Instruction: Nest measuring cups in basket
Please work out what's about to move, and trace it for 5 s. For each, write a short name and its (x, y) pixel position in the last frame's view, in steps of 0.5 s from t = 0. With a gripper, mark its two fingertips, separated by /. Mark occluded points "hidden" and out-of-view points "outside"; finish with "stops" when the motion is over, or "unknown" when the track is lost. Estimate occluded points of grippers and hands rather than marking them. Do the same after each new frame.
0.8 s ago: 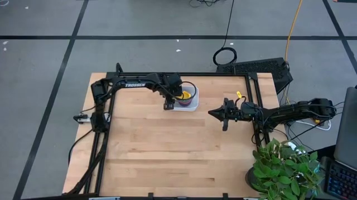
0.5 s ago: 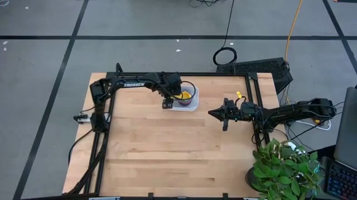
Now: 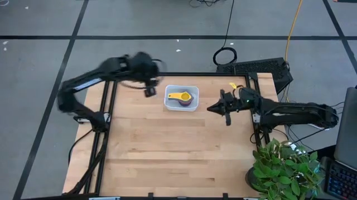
robot's left gripper: (160, 76)/(161, 82) (140, 89)/(140, 90) (149, 103)/(149, 104) (148, 108)/(148, 109) stops
robot's right gripper: (206, 109)/(206, 109) (232, 98)/(232, 98) (228, 106)/(228, 106) (225, 109)/(225, 109) stops

